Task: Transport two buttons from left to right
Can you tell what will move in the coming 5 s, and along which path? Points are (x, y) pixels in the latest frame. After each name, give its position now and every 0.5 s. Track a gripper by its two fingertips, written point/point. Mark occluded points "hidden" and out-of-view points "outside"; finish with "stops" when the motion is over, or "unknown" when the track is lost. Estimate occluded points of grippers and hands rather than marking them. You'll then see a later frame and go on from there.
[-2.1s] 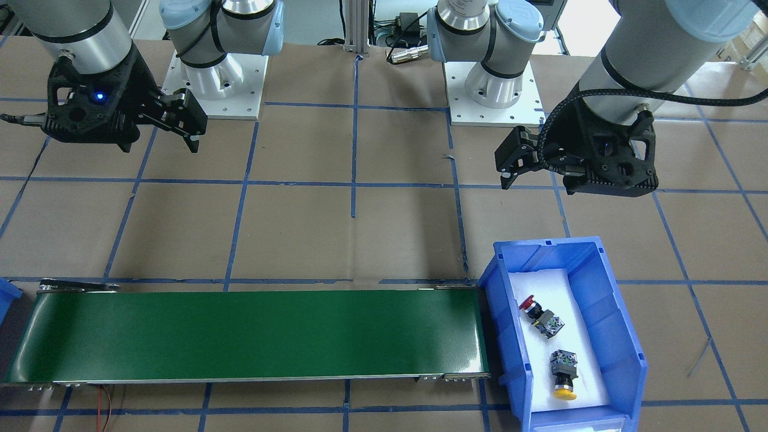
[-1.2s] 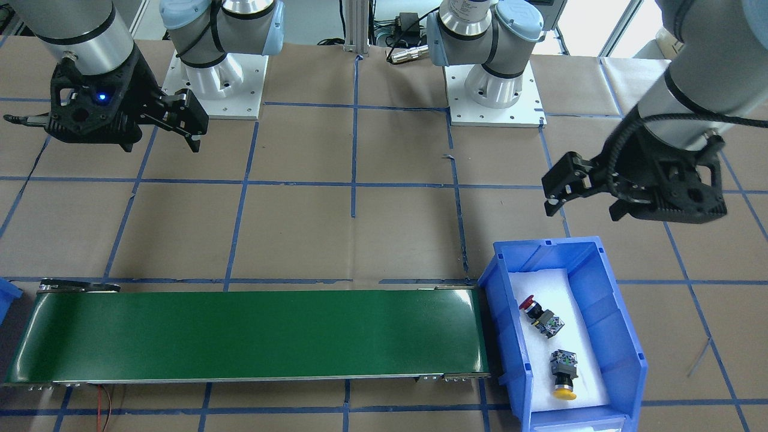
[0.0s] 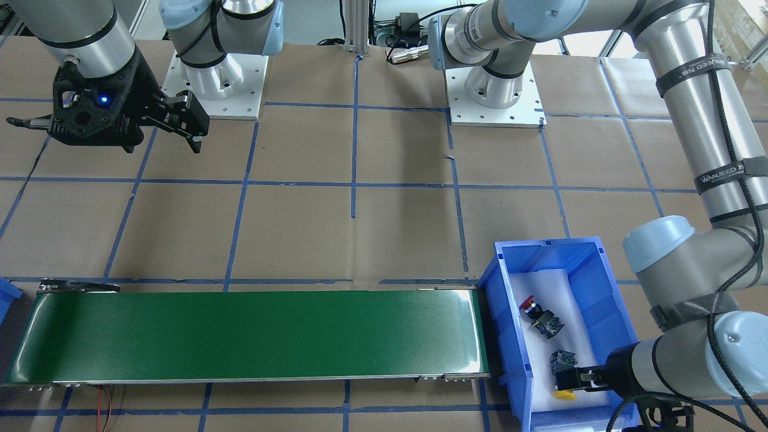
yellow push button: (564, 373) (564, 373) (564, 373) (569, 372) (577, 370) (524, 356) (462, 341) (420, 333) (408, 334) (397, 336) (389, 336)
robot's left gripper: (609, 383)/(561, 384) (600, 382)/(553, 383) (587, 376)/(542, 378) (577, 375)/(547, 377) (582, 374)/(561, 375) (592, 317)/(567, 317) (486, 295)/(461, 296) (433, 335)/(411, 335) (423, 330)/(394, 330) (484, 338)/(431, 341) (575, 349)/(522, 352)

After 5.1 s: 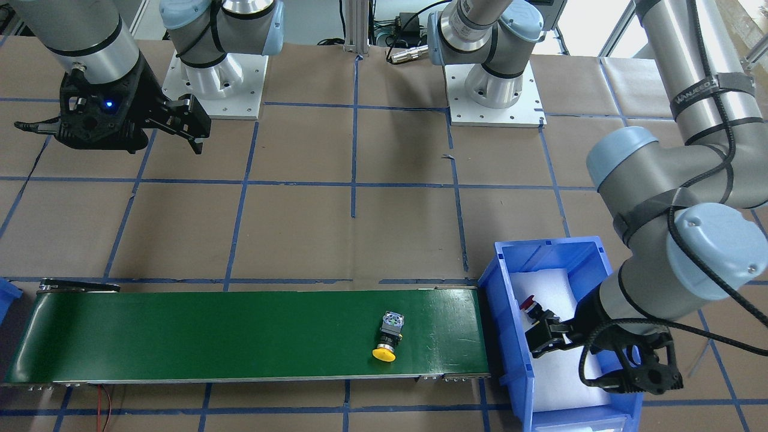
yellow push button: (388, 336) (380, 336) (372, 336) (364, 337) (356, 337) (349, 337) (341, 338) (334, 338) (326, 338) (315, 340) (303, 341)
red push button: (542, 317) (542, 317) (542, 317) (542, 317) (542, 317) (542, 317) (542, 317) (542, 317) (543, 316) (546, 301) (550, 287)
robot's left gripper: (585, 349)/(532, 352) (609, 329)/(556, 331) (626, 315)/(571, 319) (634, 300)/(590, 320) (605, 283)/(569, 310) (587, 280)/(553, 306) (573, 296)/(540, 322) (567, 309)/(535, 334) (563, 320)/(537, 340) (559, 326)/(545, 337) (571, 309)/(556, 320)
robot's right gripper: (199, 151)/(139, 151) (200, 157)/(142, 153) (199, 154)/(140, 150) (199, 154)/(140, 149) (202, 156)/(143, 152) (248, 191)/(191, 187) (287, 243)/(235, 234) (302, 298)/(252, 285) (339, 331)/(290, 319) (353, 333)/(306, 324) (329, 329)/(304, 326)

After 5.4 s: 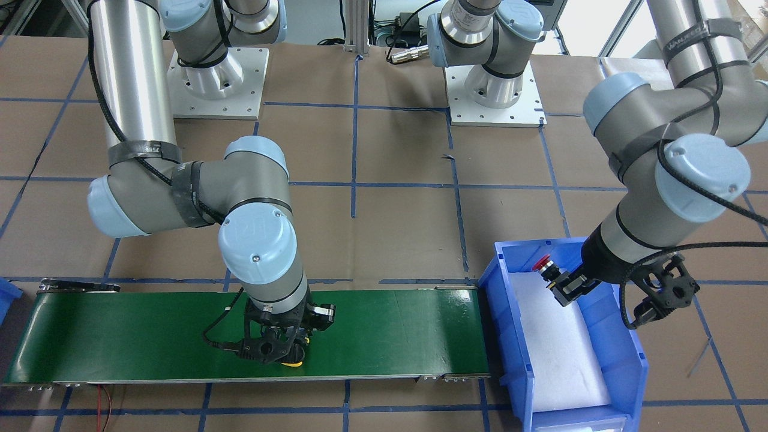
red push button: (553, 276) (513, 292) (474, 309) (434, 325) (427, 329) (421, 332) (414, 332) (407, 332) (399, 332) (392, 332) (384, 333)
robot's left gripper: (576, 290)/(560, 302) (556, 278)/(537, 290) (490, 319)/(471, 330) (458, 338)/(439, 349) (474, 328)/(431, 353) (511, 313)/(461, 334) (573, 272)/(511, 279) (592, 219)/(527, 221) (580, 209)/(515, 207) stops
robot's right gripper: (309, 331)/(288, 329) (205, 324)/(180, 325) (64, 296)/(35, 300) outside outside outside outside outside outside stops

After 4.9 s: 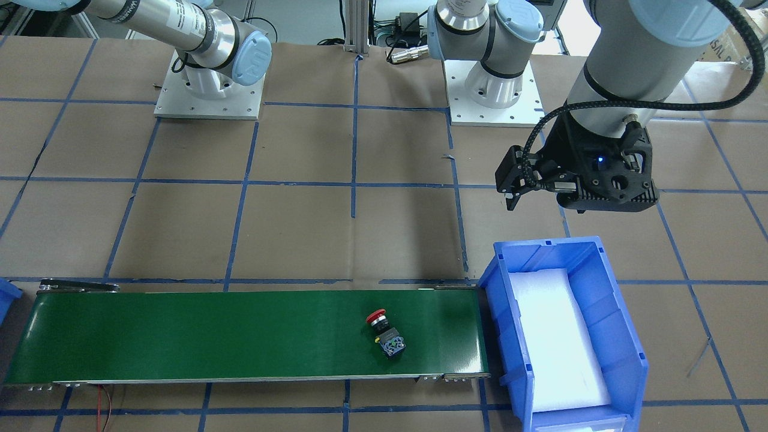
red push button: (385, 332) (379, 333) (371, 334) (363, 334) (356, 334) (349, 334) (342, 334) hidden hidden hidden hidden
robot's left gripper: (575, 209)/(511, 206) (574, 209)/(511, 206) (572, 209)/(509, 206) (573, 207)/(510, 204) (567, 180)/(506, 178) (577, 177)/(516, 176) (583, 178)/(521, 178) (584, 183)/(522, 182) (576, 184)/(514, 182) stops
robot's right gripper: outside outside outside (28, 357)/outside (184, 337)/(149, 356) (273, 311)/(242, 331) (312, 307)/(281, 328) (328, 324)/(297, 345) (334, 340)/(303, 361) stops

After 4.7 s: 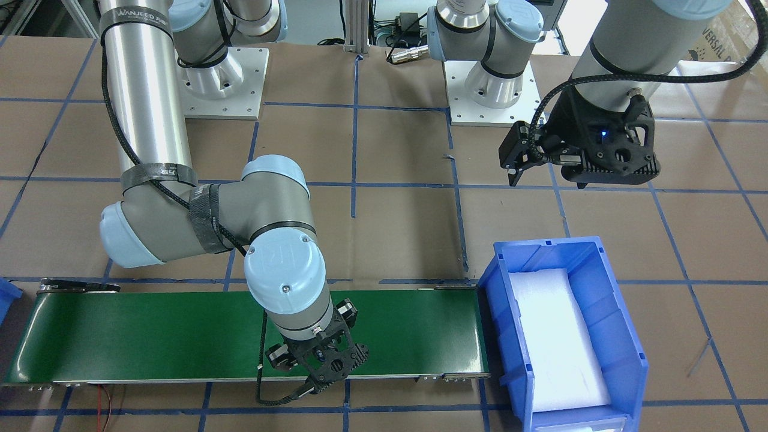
robot's right gripper: (337, 340)/(307, 360) (335, 340)/(308, 358) (300, 350)/(280, 364) (158, 362)/(131, 374) outside outside outside outside outside outside outside

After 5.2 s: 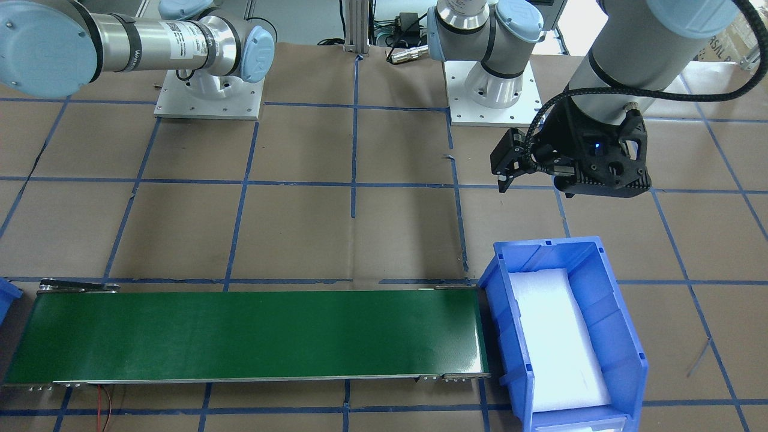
robot's left gripper: (563, 193)/(503, 188) (559, 195)/(498, 190) (556, 197)/(495, 191) (554, 199)/(494, 193) (547, 202)/(487, 195) stops
robot's right gripper: outside outside outside outside outside (38, 388)/outside (175, 286)/(110, 297) (206, 175)/(139, 180) (211, 133)/(149, 135) (215, 125)/(154, 126) (215, 126)/(154, 128)

